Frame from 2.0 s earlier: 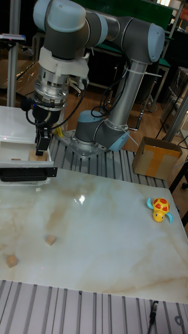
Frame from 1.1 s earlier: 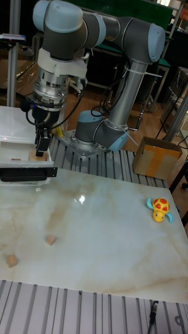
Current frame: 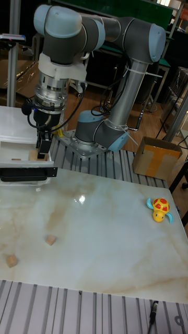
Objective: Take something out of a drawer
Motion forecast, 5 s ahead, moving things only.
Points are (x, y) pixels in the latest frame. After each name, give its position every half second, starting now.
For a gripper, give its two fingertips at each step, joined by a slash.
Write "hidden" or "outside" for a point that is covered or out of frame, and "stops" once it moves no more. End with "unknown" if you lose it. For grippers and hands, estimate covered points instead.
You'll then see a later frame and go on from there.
wooden cube: (42, 158) (42, 158) (41, 156) (40, 152) (41, 149) (51, 147) (58, 152) (61, 163) (64, 174) (67, 186) (66, 193)
black two-finger gripper: (41, 158)/(39, 150) (41, 158)/(40, 152) (40, 156)/(40, 151) (39, 153)/(39, 148) (39, 149)/(40, 144) (48, 146)/(51, 142) (54, 152)/(61, 146) (57, 163)/(65, 157) (60, 173)/(68, 169) (62, 184)/(72, 180) (62, 192)/(71, 188)

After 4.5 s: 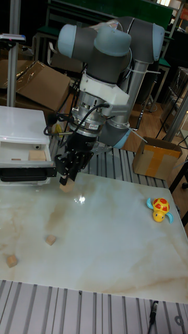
wooden cube: (67, 186) (66, 193) (66, 200) (67, 203) (68, 205) (67, 205) (66, 206) (65, 209) (65, 216) (65, 222) (65, 224)
black two-finger gripper: (62, 184)/(72, 180) (62, 192)/(71, 188) (61, 200)/(70, 195) (62, 203)/(72, 198) (64, 205)/(73, 199) (62, 205)/(72, 200) (61, 206)/(70, 200) (60, 209)/(70, 203) (60, 216)/(70, 211) (60, 222)/(70, 217) (60, 224)/(69, 219)

